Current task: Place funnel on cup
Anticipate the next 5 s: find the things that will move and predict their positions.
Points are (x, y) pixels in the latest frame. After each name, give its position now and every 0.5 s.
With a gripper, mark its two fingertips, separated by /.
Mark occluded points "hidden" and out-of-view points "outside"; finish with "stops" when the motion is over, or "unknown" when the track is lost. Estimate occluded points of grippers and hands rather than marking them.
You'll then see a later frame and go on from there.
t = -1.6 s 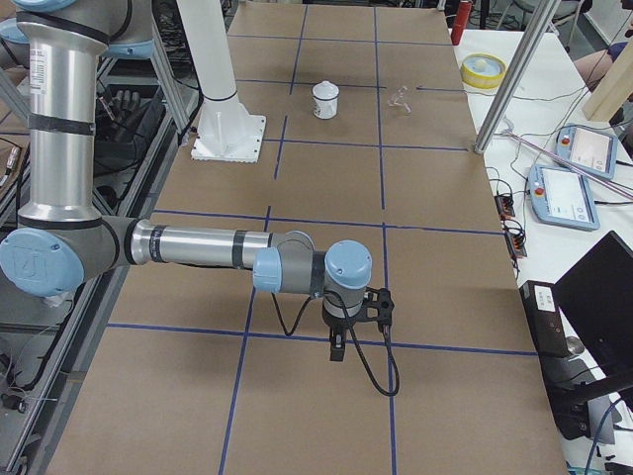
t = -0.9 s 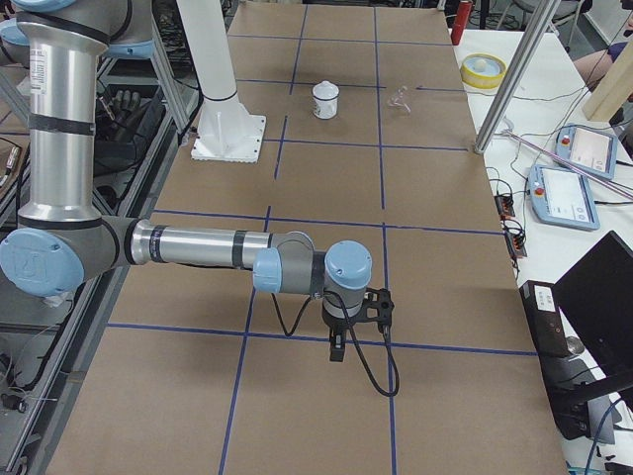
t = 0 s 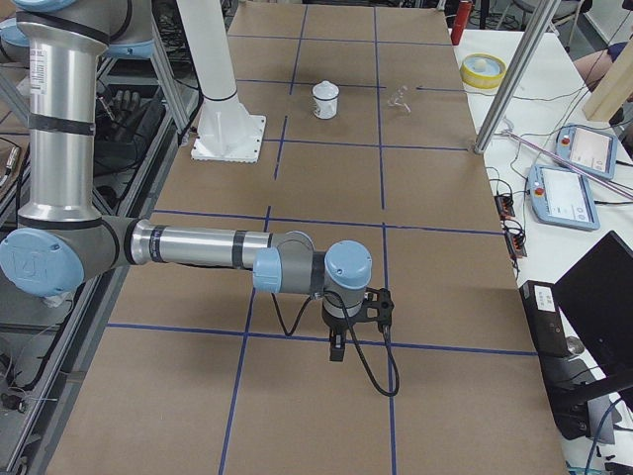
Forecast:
white lid with knob: (325, 89) (325, 89) (325, 89) (325, 89) (325, 89) (325, 89) (325, 89) (327, 87) (328, 85) (341, 68) (338, 71)
robot's left gripper: outside/(363, 5) (354, 21)/(362, 27) (346, 51)/(357, 58) (333, 71)/(345, 80) (323, 81)/(335, 91) (321, 82)/(332, 92) (318, 85)/(328, 94) (319, 87)/(325, 92) (322, 84)/(326, 87) (336, 62)/(341, 65) (334, 60)/(338, 63)

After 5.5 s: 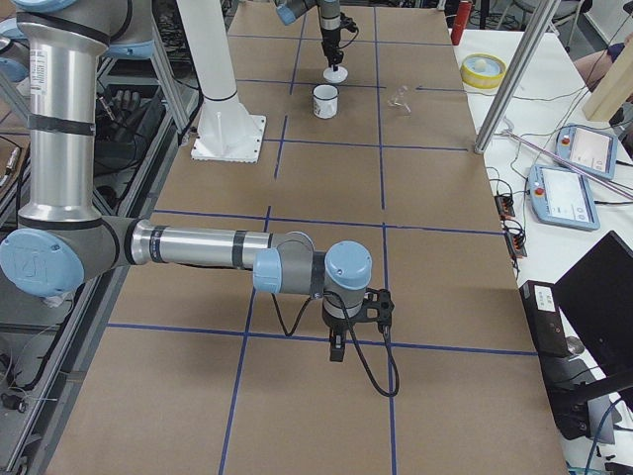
white lid with knob: (335, 74) (326, 80) (315, 89) stops
robot's left gripper: (328, 72)/(332, 76) (314, 82)/(318, 86) (309, 85)/(313, 89) (307, 77)/(316, 87) (323, 68)/(335, 76) (352, 69)/(366, 72) (379, 74)/(395, 69) (388, 81)/(403, 74) (390, 90)/(405, 83) (395, 92)/(406, 87) (397, 93)/(406, 89)

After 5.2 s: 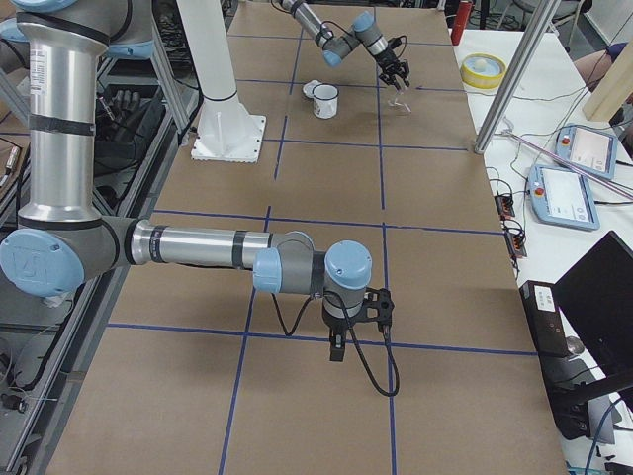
clear funnel: (400, 99) (400, 98) (402, 93) (394, 88) (370, 82) (346, 76) (331, 75) (327, 80) (325, 84) (325, 88) (325, 89)
robot's left gripper: (398, 93)/(406, 90) (401, 93)/(405, 91) (406, 91)/(406, 90) (407, 78)/(408, 78) (383, 65)/(384, 65) (355, 72)/(356, 72) (339, 80)/(340, 81) (336, 87)/(337, 88) (333, 95)/(334, 95) (333, 96)/(334, 97) (329, 93)/(337, 99)

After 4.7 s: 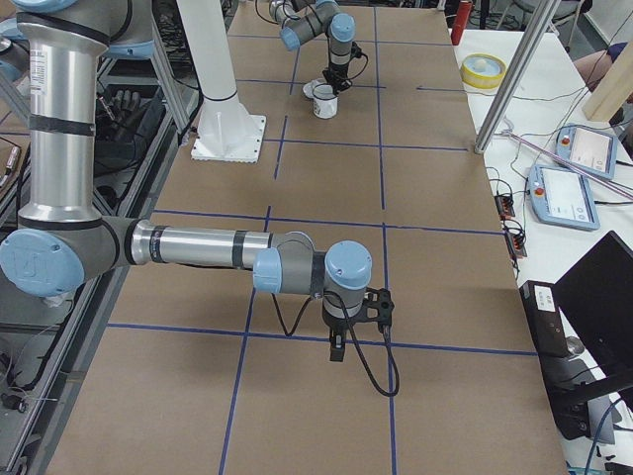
robot's left gripper: (333, 96)/(334, 97) (328, 90)/(339, 98) (339, 62)/(350, 74) (359, 37)/(364, 48) (369, 3)/(368, 13) outside outside stops

